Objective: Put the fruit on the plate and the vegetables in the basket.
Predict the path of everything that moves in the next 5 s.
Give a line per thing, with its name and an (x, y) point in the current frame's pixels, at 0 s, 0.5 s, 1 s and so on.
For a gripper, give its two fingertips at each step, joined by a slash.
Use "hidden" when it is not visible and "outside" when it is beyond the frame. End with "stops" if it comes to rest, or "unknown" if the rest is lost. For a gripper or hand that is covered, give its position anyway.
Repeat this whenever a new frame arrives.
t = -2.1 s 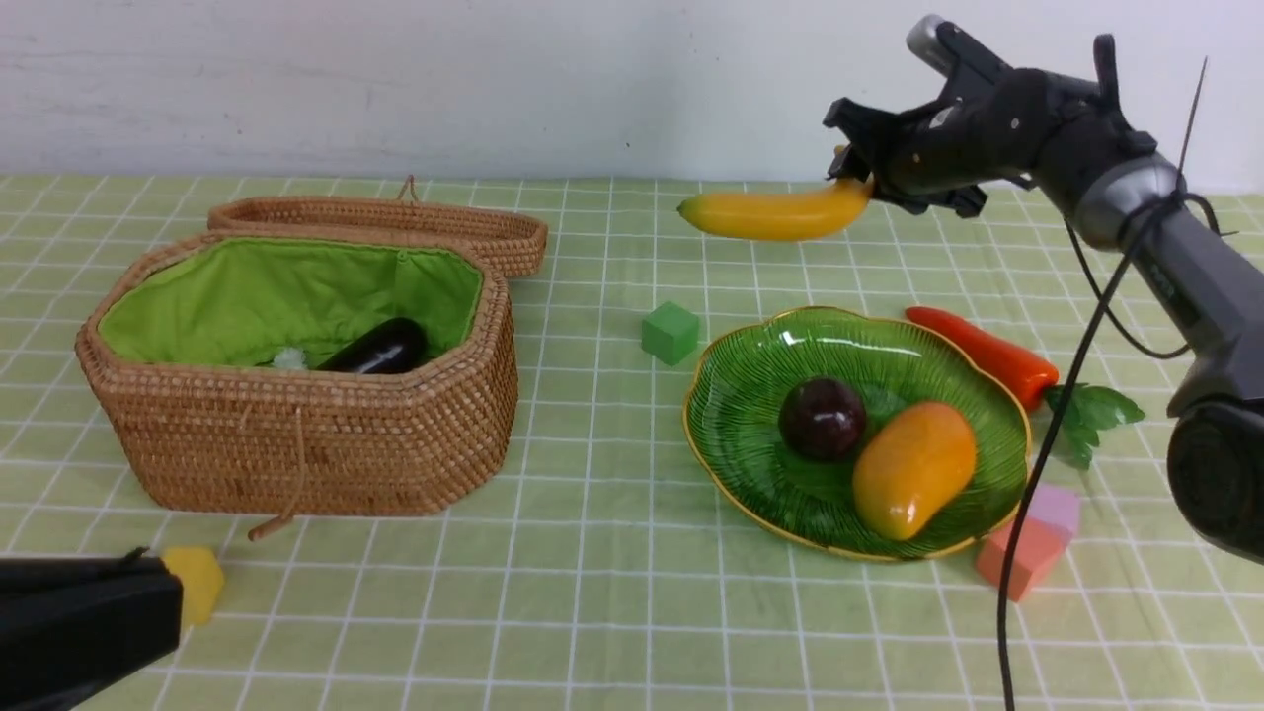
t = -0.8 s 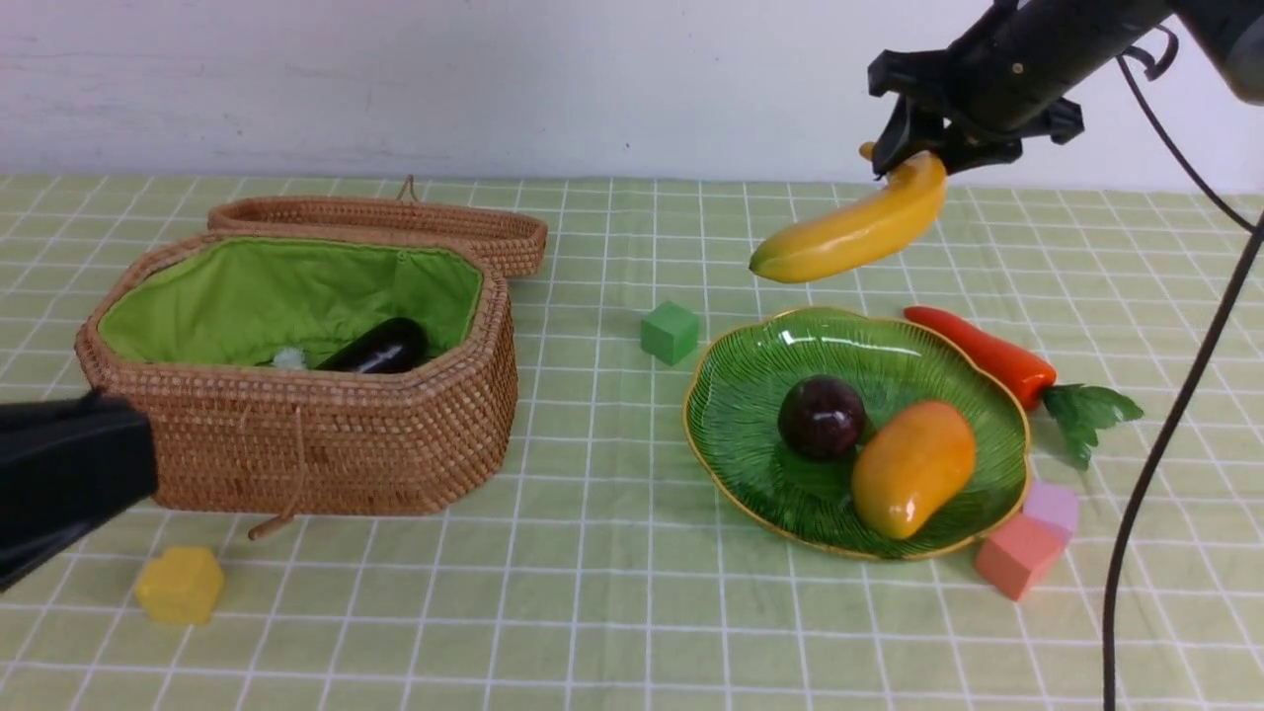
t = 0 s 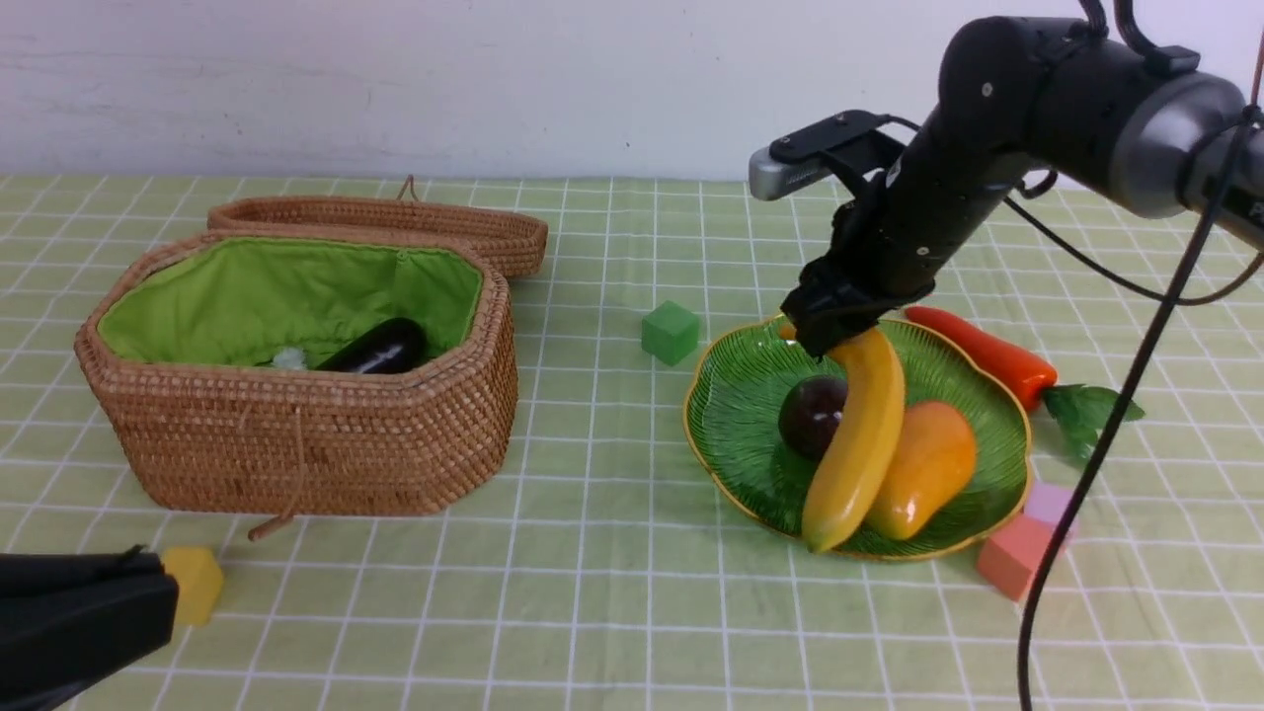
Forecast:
yellow banana: (859, 438) (851, 438) (829, 442) (847, 440) stops
orange carrot with green leaves: (1015, 369) (1015, 369) (1015, 369) (1015, 369) (1015, 369) (1015, 369) (1013, 366) (1010, 362) (1048, 332) (899, 264) (454, 150)
dark purple plum: (822, 419) (822, 419) (806, 411) (794, 403) stops
robot's left gripper: (161, 595)/(164, 600) (167, 615)/(170, 619) (168, 615)/(171, 620) (172, 607)/(176, 614) (363, 448)/(368, 453) (388, 365)/(393, 369) (395, 381)/(401, 385) (399, 382)/(405, 387) (398, 401)/(404, 406) (341, 380)/(347, 385) outside
robot's right gripper: (807, 343)/(838, 323) (800, 343)/(831, 321) (823, 314)/(877, 276) (1020, 232)/(1042, 220) (1151, 305)/(1177, 302) (1025, 369)/(1076, 358) (1007, 365)/(1057, 354) (984, 386)/(1031, 367) (990, 384)/(1028, 368) (965, 230)/(1013, 222) (432, 194)/(479, 152)

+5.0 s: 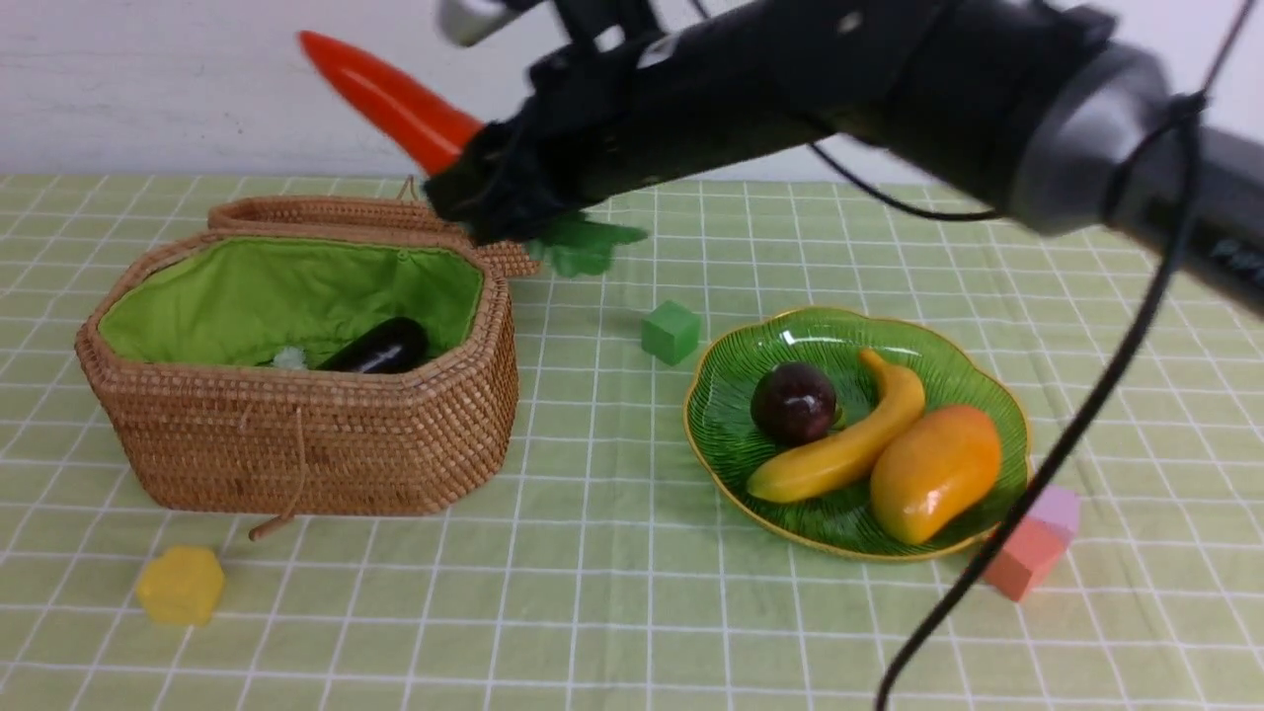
orange carrot with green leaves: (454, 150) (304, 194) (328, 261) (346, 342) stops
robot's left gripper: outside outside outside outside outside (36, 637)/(40, 640) (37, 638)/(42, 641) (37, 638)/(44, 642) (38, 639)/(45, 643) (36, 638)/(46, 644) (46, 651)/(48, 652)
robot's right gripper: (432, 194)/(479, 152) (305, 274)/(352, 224) (297, 267)/(377, 191) (362, 204)/(389, 182) (795, 260)/(797, 259) (1199, 599)/(1202, 597) outside outside outside stops

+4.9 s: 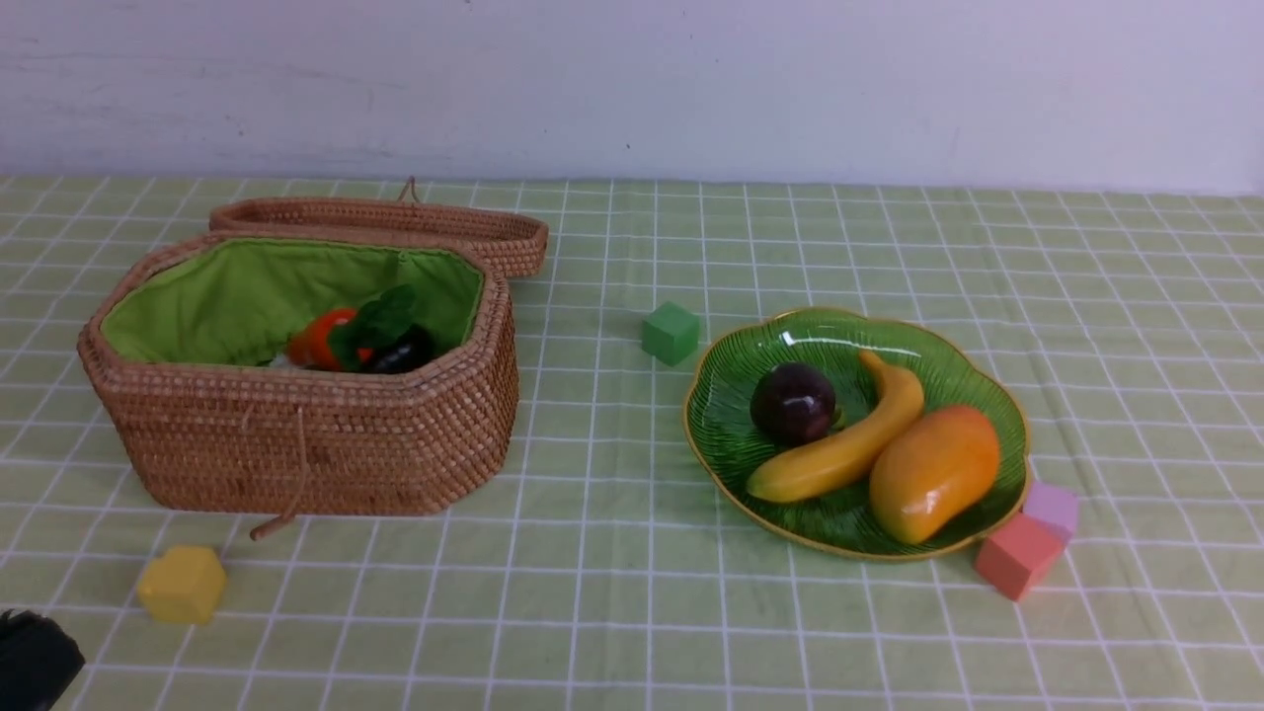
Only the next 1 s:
robot's left gripper: (54, 645)/(63, 649) outside outside

